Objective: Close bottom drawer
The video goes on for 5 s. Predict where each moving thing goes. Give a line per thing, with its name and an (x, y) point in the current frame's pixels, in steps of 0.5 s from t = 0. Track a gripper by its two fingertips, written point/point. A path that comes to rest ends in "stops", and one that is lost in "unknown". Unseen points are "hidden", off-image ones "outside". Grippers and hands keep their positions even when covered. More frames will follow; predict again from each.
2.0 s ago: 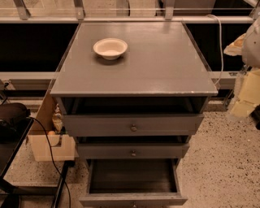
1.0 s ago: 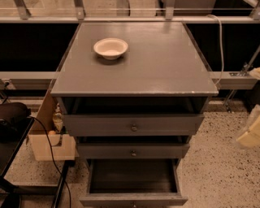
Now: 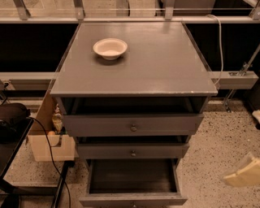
robot gripper with yellow fingers: (222, 179)/(253, 113) (210, 196)/(251, 145) (203, 201)/(249, 158) (199, 199)/(247, 163) (195, 197)/(245, 168) (195, 195)/(244, 171) (196, 197)/(240, 175) (197, 200)/(231, 180) (195, 202)/(227, 181) (192, 204)/(224, 183) (188, 206)/(219, 186)

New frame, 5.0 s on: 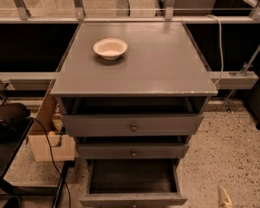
robot gripper with yellow fingers: (188, 206)/(219, 186) (186, 206)/(216, 190) (184, 206)/(212, 194) (183, 206)/(209, 198) (181, 206)/(206, 200) (179, 206)/(203, 200) (178, 206)/(200, 200) (179, 206)/(194, 203) (178, 206)/(189, 205) (177, 206)/(184, 206) (176, 206)/(179, 206)

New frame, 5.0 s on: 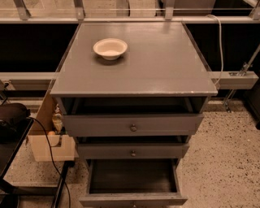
gray wooden drawer: (133, 181) (133, 181) (133, 181) (133, 181) (133, 181) (133, 178) (133, 176) (133, 173) (133, 171) (133, 168) (133, 163)
robot gripper with yellow fingers: (176, 206)/(179, 206) (172, 206)/(175, 206) (168, 206)/(171, 206) (166, 206)/(169, 204) (165, 204)/(167, 202) (163, 200)/(166, 199) (161, 198)/(164, 197) (159, 195)/(162, 194) (158, 193)/(160, 191) (156, 188)/(159, 187) (154, 183)/(156, 181)

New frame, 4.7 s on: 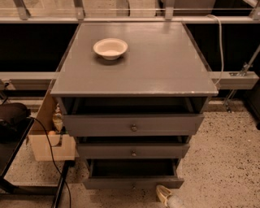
gray wooden drawer: (133, 166) (133, 162) (133, 160) (133, 160) (133, 160) (133, 159) (133, 158) (133, 156) (133, 154) stops
robot gripper with yellow fingers: (156, 186)/(159, 185) (153, 181)/(155, 179) (151, 179)/(153, 178) (150, 180)/(152, 178) (149, 180)/(151, 178) (149, 179)/(151, 177) (148, 177)/(150, 175) (147, 175)/(149, 173) (145, 173)/(147, 171) stops

